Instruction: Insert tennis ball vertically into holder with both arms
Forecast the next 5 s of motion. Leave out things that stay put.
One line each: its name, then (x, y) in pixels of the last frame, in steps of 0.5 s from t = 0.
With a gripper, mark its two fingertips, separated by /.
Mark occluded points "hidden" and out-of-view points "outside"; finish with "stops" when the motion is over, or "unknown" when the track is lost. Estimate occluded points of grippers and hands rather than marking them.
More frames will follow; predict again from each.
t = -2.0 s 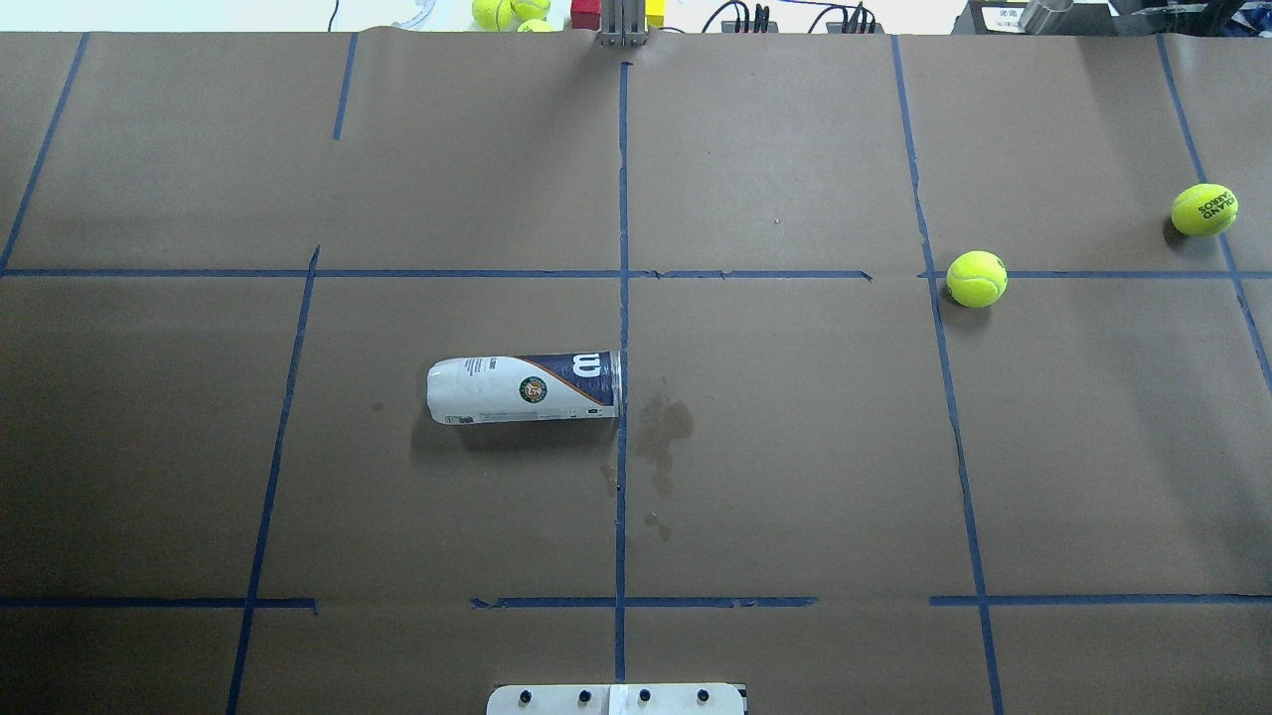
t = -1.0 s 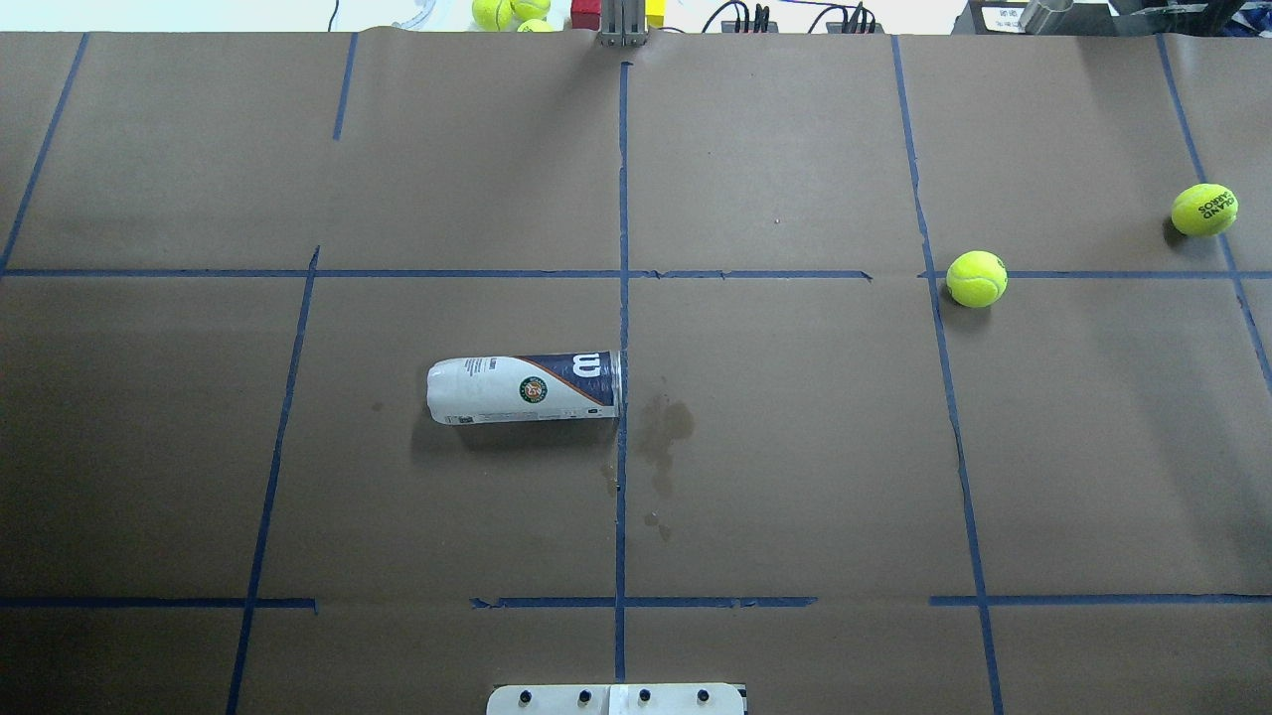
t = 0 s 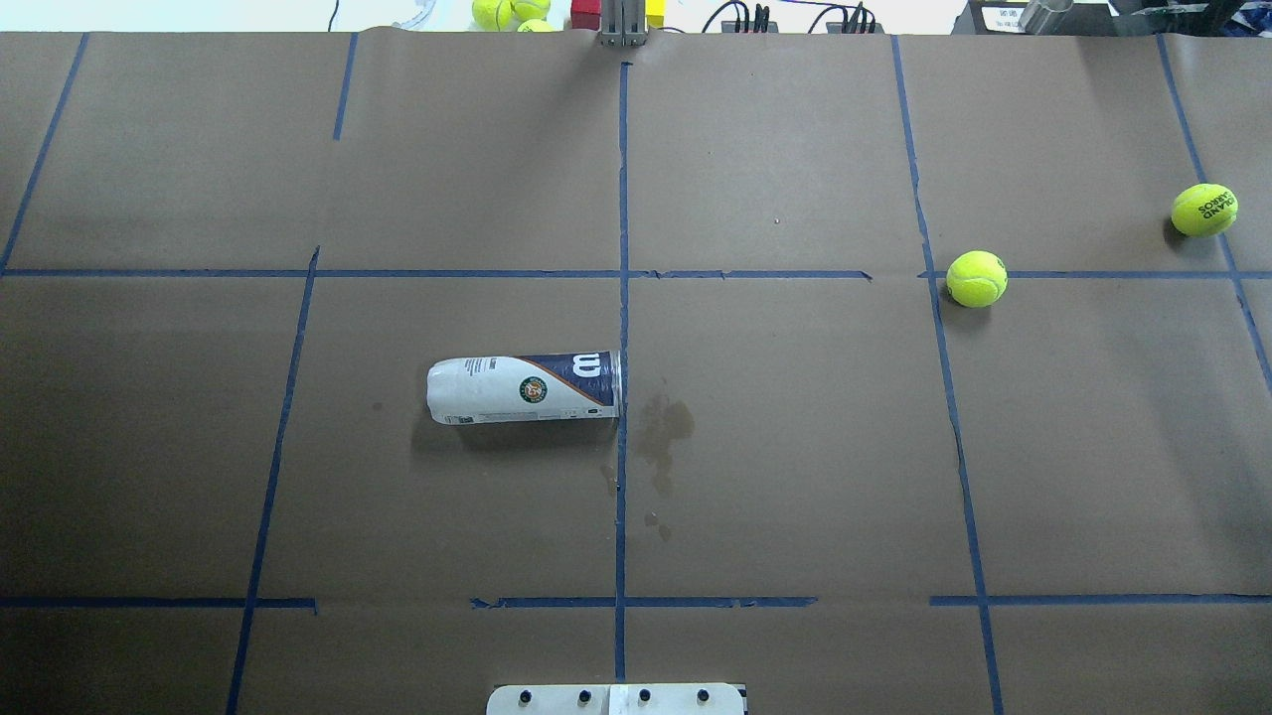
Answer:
robot's left gripper: outside outside outside (35, 268)/(80, 305) (275, 242)/(306, 300) (444, 315)/(470, 386) (527, 343)/(546, 420) (568, 326)/(581, 402) (583, 330)/(590, 406) (596, 344)/(598, 420) (594, 341)/(595, 416)

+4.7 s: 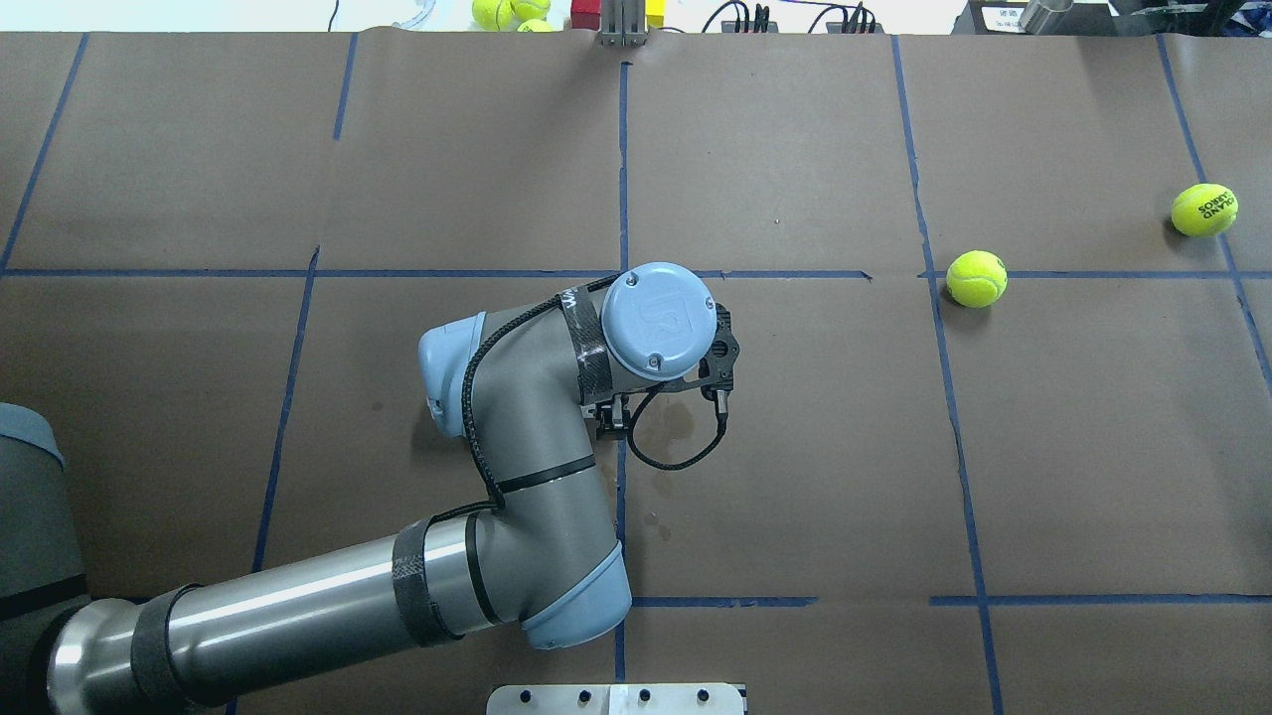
robot's left gripper: (597, 337)/(598, 413) (594, 348)/(595, 422) (595, 345)/(595, 419) (589, 343)/(589, 416) (584, 345)/(584, 417) (584, 347)/(584, 419) (582, 350)/(582, 419) (584, 356)/(584, 411) (619, 326)/(620, 387) (668, 294)/(682, 359) (694, 295)/(724, 361)

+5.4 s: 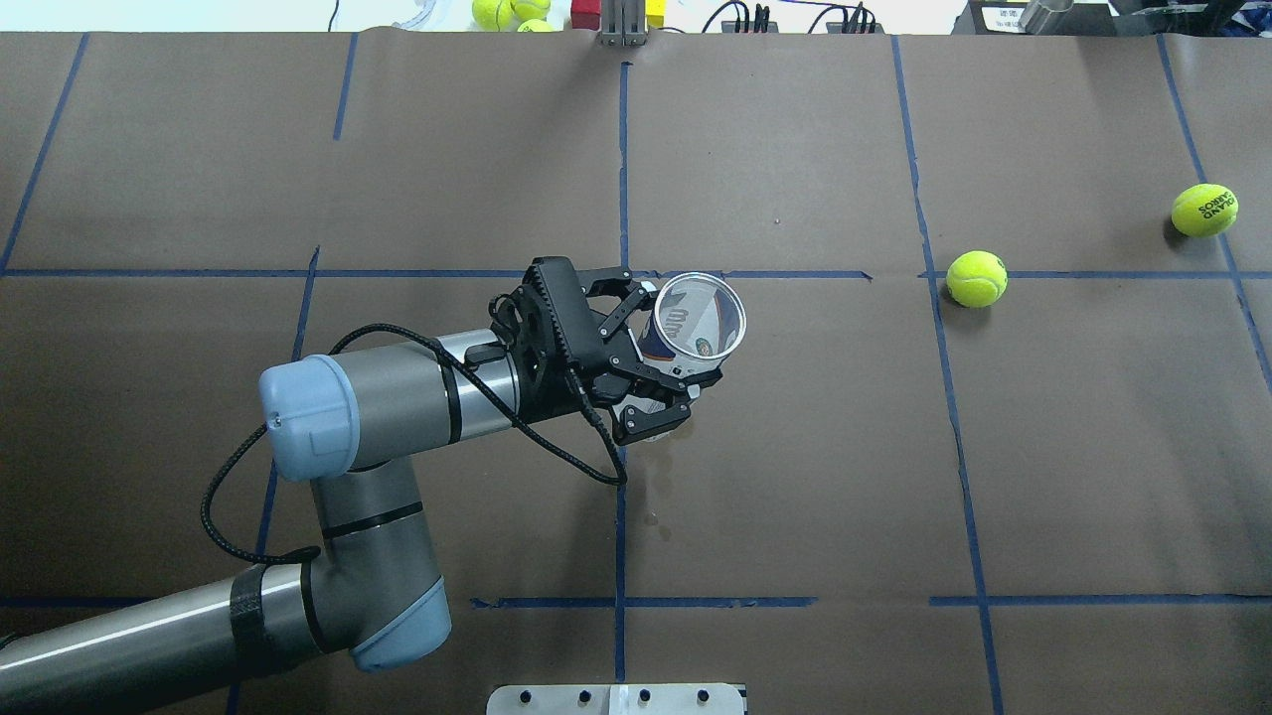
white tennis ball can: (672, 353) (661, 359) (644, 359) (636, 365) (634, 372) (633, 378) stops
plain yellow tennis ball: (976, 278) (976, 278) (976, 278) (976, 278) (976, 278) (976, 278) (976, 278) (976, 278) (976, 278) (973, 268) (969, 251)
robot's left gripper: (685, 303)/(715, 369) (667, 310)/(693, 376) (646, 311)/(671, 375) (637, 316)/(661, 379) (636, 324)/(660, 387) (637, 336)/(660, 399) (632, 336)/(655, 401) stops
robot's right gripper: outside (1222, 243)/outside (1155, 237)/(1219, 232) (1091, 226)/(1156, 227) (1067, 223)/(1132, 225) (1050, 226)/(1116, 228) (1025, 237)/(1092, 236) (976, 259)/(1041, 254) (945, 268)/(1009, 261) (937, 288)/(997, 280) (937, 265)/(982, 259)

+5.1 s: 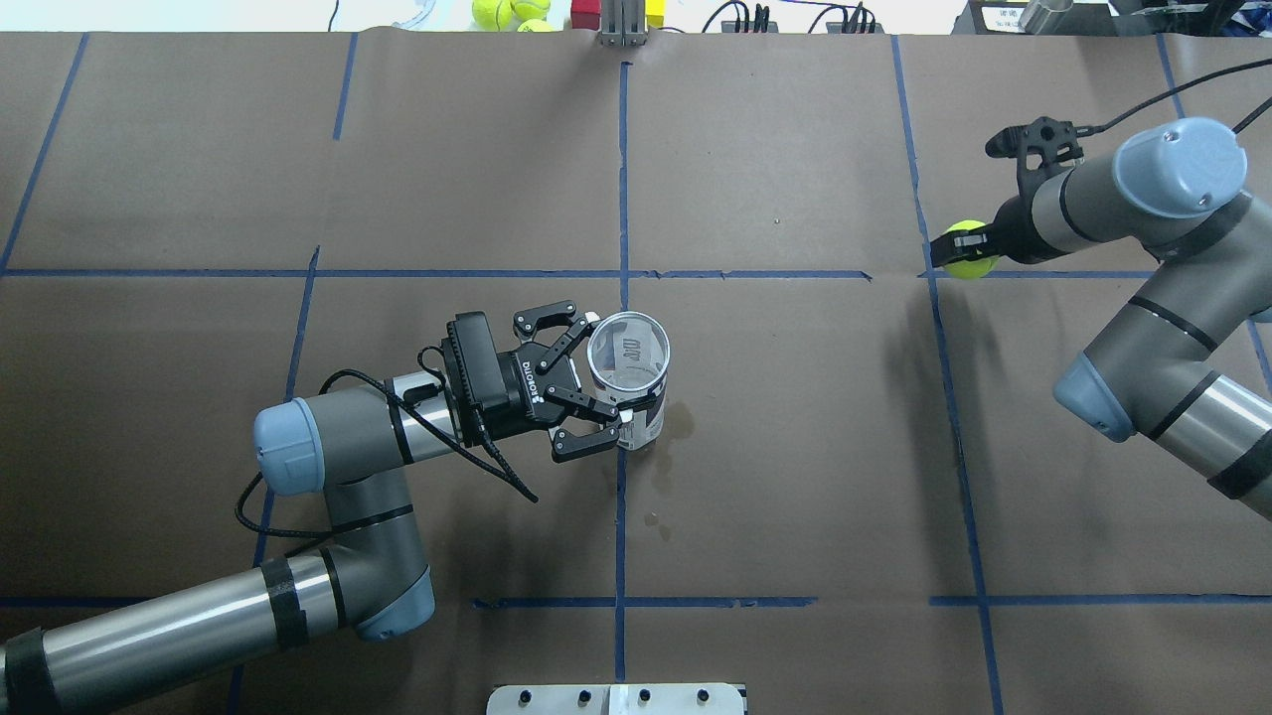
plain yellow tennis ball: (968, 248) (860, 231) (721, 234) (687, 269) (657, 305) (635, 348) (638, 388) (640, 400) stops
robot's left gripper: (629, 328)/(654, 396) (627, 328)/(652, 396) (627, 329)/(652, 398) (626, 329)/(651, 398) (626, 329)/(652, 399) (626, 331)/(652, 401) (627, 333)/(652, 403) (626, 333)/(652, 405) (628, 343)/(655, 422) stops
robot's right gripper: (932, 257)/(977, 252) (847, 222)/(896, 229) (676, 227)/(735, 246) (615, 286)/(676, 301) (604, 320)/(665, 333) (588, 323)/(664, 346) (604, 297)/(689, 328) (744, 252)/(824, 277) (876, 236)/(955, 248) (969, 213)/(1048, 213) (1066, 194)/(1143, 183)

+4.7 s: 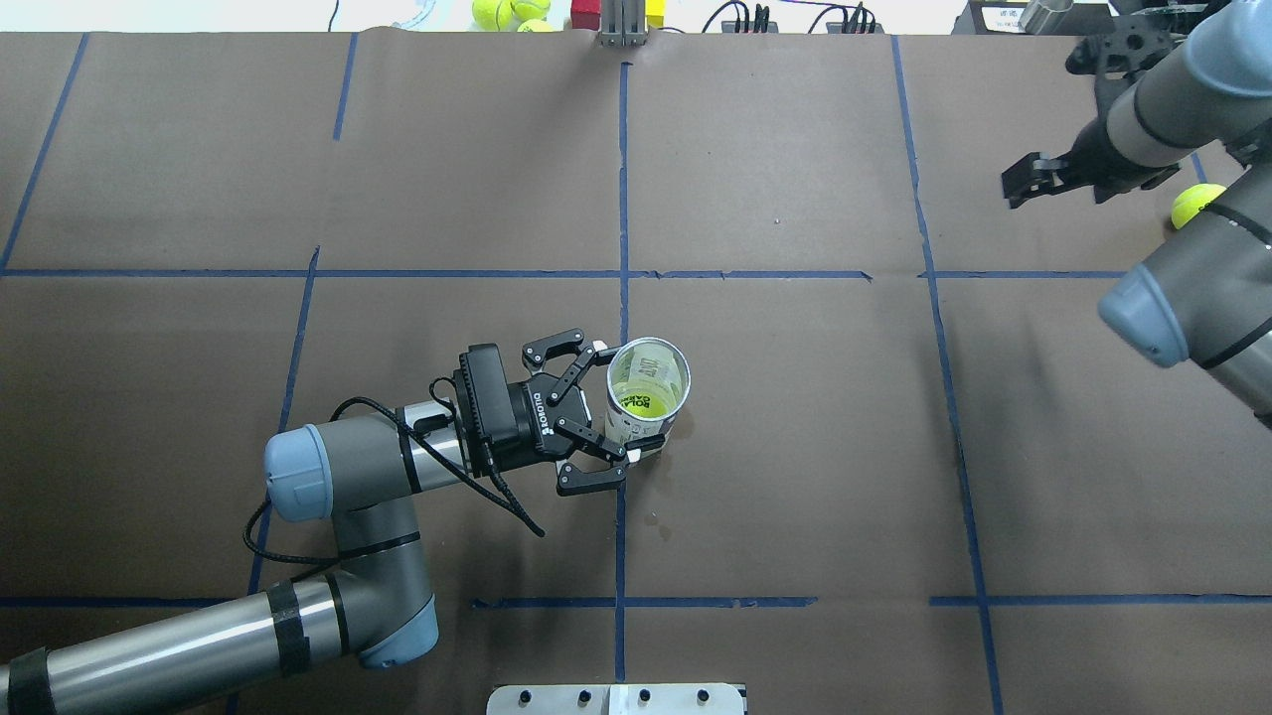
yellow tennis ball with black print: (1202, 209) (1202, 209) (1202, 209) (1202, 209) (1202, 209) (1202, 209) (1192, 196) (1140, 161) (970, 199) (786, 260) (709, 295)
robot's left gripper: (635, 356)/(662, 437) (632, 347)/(660, 427) (629, 340)/(659, 420) (627, 335)/(657, 414) (627, 334)/(657, 414) (626, 334)/(656, 414) (626, 334)/(656, 413) (625, 334)/(655, 413) (616, 336)/(646, 415) stops
robot's right gripper: (1011, 202)/(1090, 197) (1117, 195)/(1192, 180) (1174, 218)/(1245, 200) (1180, 224)/(1250, 205) (1178, 216)/(1249, 195) (1172, 222)/(1242, 200) (1168, 221)/(1224, 203) (1108, 171)/(1158, 161) (929, 198)/(983, 206) (746, 256)/(805, 276) (654, 291)/(718, 311)

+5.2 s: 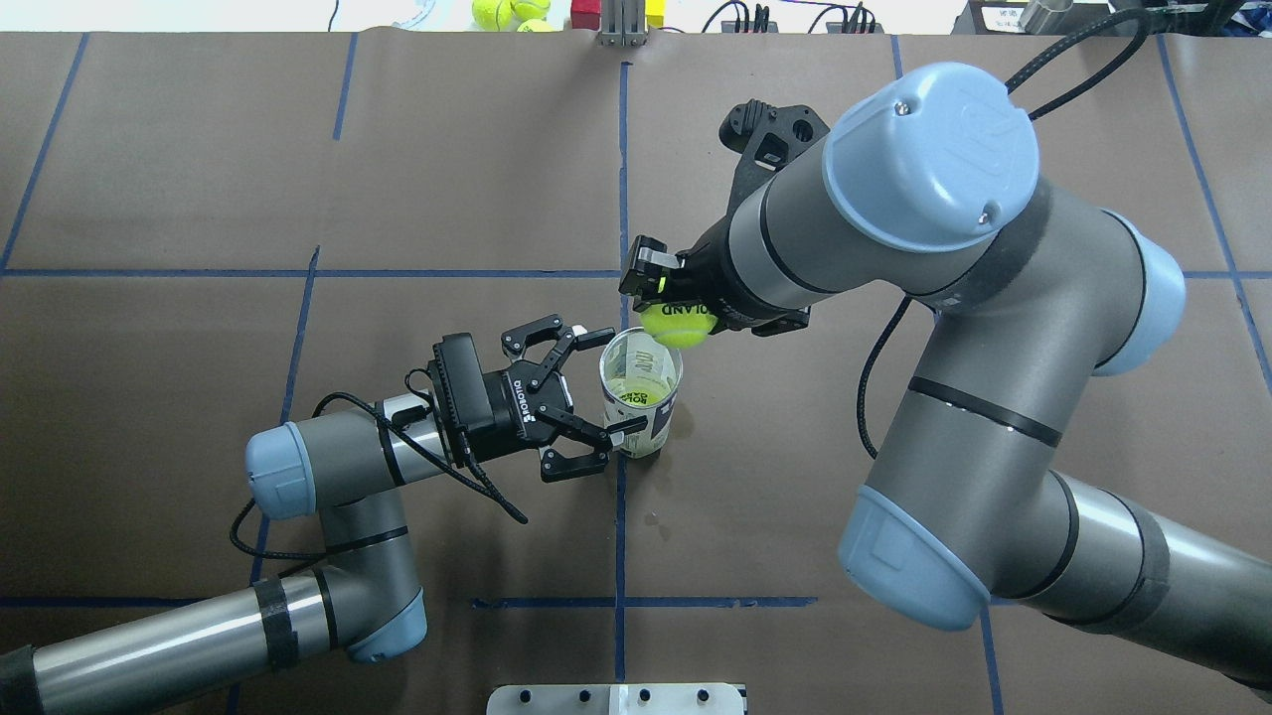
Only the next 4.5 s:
yellow tennis ball with black print: (680, 310) (654, 335) (639, 360) (638, 386) stops
robot's left gripper: (616, 340)/(646, 419) (617, 343)/(646, 421) (615, 344)/(645, 422) (600, 343)/(630, 423) (554, 340)/(583, 421) (480, 277)/(514, 352) (375, 205)/(419, 267) (203, 145)/(265, 193) (19, 161)/(97, 196) outside
robot's right gripper: (641, 303)/(706, 322) (619, 327)/(683, 348) (598, 337)/(680, 367) (595, 319)/(685, 355) (721, 210)/(810, 248) (918, 180)/(1006, 194) (1067, 159)/(1155, 160) (1206, 202)/outside outside outside

